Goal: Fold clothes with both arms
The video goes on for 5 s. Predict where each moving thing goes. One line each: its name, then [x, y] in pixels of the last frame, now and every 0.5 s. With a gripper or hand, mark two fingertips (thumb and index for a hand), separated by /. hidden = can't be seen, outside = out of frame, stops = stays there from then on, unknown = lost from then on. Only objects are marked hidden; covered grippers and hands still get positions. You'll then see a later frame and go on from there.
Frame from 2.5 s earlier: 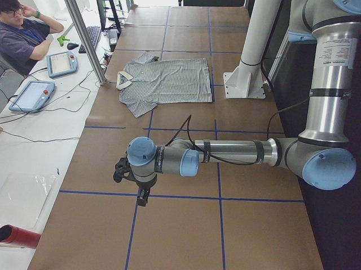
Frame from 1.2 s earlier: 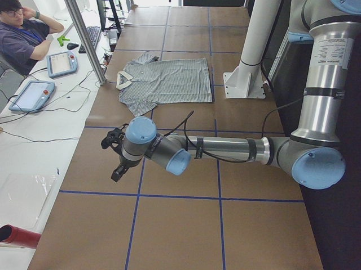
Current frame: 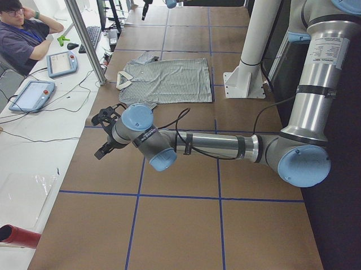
person's hand with wristwatch: [21, 14]/[19, 8] [21, 14]/[19, 8] [21, 14]/[19, 8] [22, 13]/[19, 8] [22, 13]/[20, 7] [22, 13]/[20, 7] [24, 11]/[21, 6] [27, 8]/[24, 3] [30, 5]/[26, 1] [27, 6]/[22, 2] [28, 5]/[23, 2]
robot's right gripper: [144, 20]/[145, 16] [141, 41]/[142, 38] [142, 48]/[143, 45] [143, 52]/[144, 49] [145, 55]/[146, 51] [145, 55]/[146, 52] [145, 53]/[145, 53] [143, 54]/[143, 54] [140, 62]/[140, 62] [138, 66]/[138, 66] [137, 67]/[137, 67]

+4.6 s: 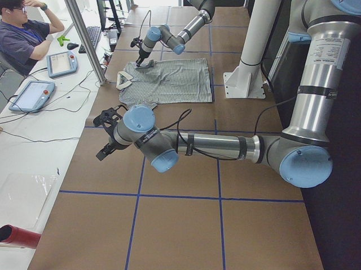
person's hand with wristwatch: [26, 6]/[22, 2] [28, 5]/[23, 1] [29, 4]/[24, 1] [29, 3]/[24, 1] [29, 3]/[24, 1] [29, 3]/[24, 1] [29, 3]/[24, 1] [29, 3]/[24, 1] [30, 3]/[24, 0] [31, 3]/[25, 0] [33, 2]/[28, 0]
robot's left gripper: [102, 156]/[119, 142] [102, 156]/[119, 142] [100, 149]/[116, 136] [112, 127]/[125, 114] [124, 115]/[131, 102] [130, 114]/[132, 105] [134, 116]/[135, 109] [138, 118]/[139, 111] [137, 118]/[139, 112] [137, 119]/[139, 113] [137, 113]/[137, 113]
robot's right gripper: [138, 67]/[138, 67] [137, 67]/[137, 67] [131, 61]/[135, 56] [131, 40]/[133, 34] [138, 25]/[139, 21] stops

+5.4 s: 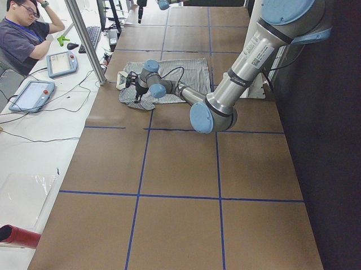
robot's left gripper: [136, 103]/[136, 103] [140, 87]/[140, 87] [141, 86]/[141, 86] [144, 84]/[147, 77] [160, 82]/[164, 73] [187, 87]/[188, 77] [204, 95]/[204, 86] [208, 101]/[208, 95] [209, 103]/[209, 98] stops
robot's right gripper: [140, 24]/[140, 20] [140, 24]/[140, 20] [140, 25]/[141, 21] [141, 29]/[142, 25] [163, 36]/[166, 33] [190, 46]/[193, 42] [196, 50]/[199, 47] stops

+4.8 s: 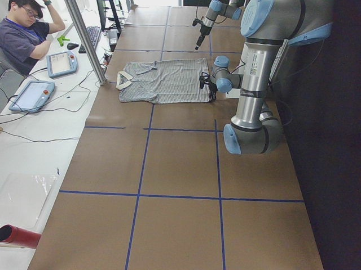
robot's left gripper: [210, 102]/[210, 99] [210, 101]/[210, 100] [210, 101]/[210, 100] [209, 100]/[209, 100] [208, 100]/[208, 100] [208, 100]/[208, 100] [208, 100]/[208, 99] [208, 100]/[208, 99] [207, 99]/[207, 98] [211, 86]/[211, 85] [216, 75]/[216, 75]
robot's right gripper: [196, 50]/[199, 47] [196, 50]/[199, 47] [196, 50]/[199, 47] [198, 56]/[200, 52] [201, 59]/[202, 56] [202, 61]/[203, 58] [202, 61]/[203, 59] [202, 61]/[202, 60] [202, 60]/[202, 59] [204, 50]/[204, 50] [210, 37]/[210, 37]

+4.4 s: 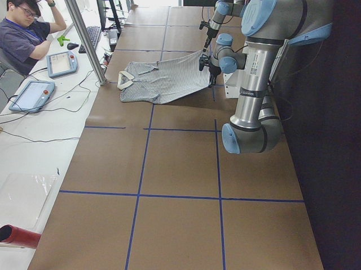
striped polo shirt: [165, 79] [165, 80] [165, 81] [164, 82] [161, 82] stops
person's hand with wristwatch: outside outside [33, 2]/[28, 0] [30, 4]/[26, 1] [26, 8]/[22, 4] [22, 11]/[19, 6] [21, 13]/[18, 7] [21, 14]/[17, 9] stops
robot's left gripper: [209, 88]/[209, 88] [217, 76]/[217, 76] [202, 74]/[202, 74] [178, 75]/[178, 75] [158, 81]/[158, 81] [143, 90]/[144, 90] [139, 97]/[139, 97] [139, 102]/[141, 97] [150, 101]/[156, 92] [170, 106]/[172, 97] [176, 105]/[176, 101]
robot's right gripper: [204, 52]/[204, 52] [209, 38]/[209, 38] [202, 37]/[202, 37] [177, 36]/[177, 35] [157, 42]/[157, 41] [146, 54]/[146, 54] [147, 59]/[147, 59] [145, 59]/[148, 55] [141, 51]/[144, 45] stops

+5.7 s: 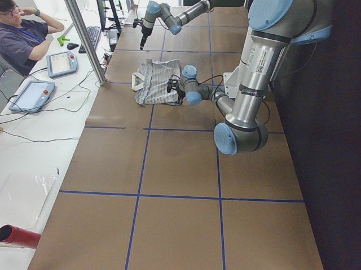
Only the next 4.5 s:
striped polo shirt: [159, 83] [154, 89] [150, 95] [146, 100] [144, 102] stops
robot's left gripper: [178, 103]/[178, 102] [171, 105]/[171, 105] [139, 121]/[139, 120] [113, 120]/[114, 120] [102, 122]/[107, 117] [101, 121]/[110, 113] stops
robot's right gripper: [141, 50]/[144, 44] [141, 50]/[144, 44] [141, 50]/[144, 44] [141, 50]/[144, 44] [140, 57]/[144, 52] [142, 71]/[146, 67] [150, 78]/[155, 73] [154, 80]/[158, 76] [156, 79]/[160, 75] [160, 81]/[163, 77]

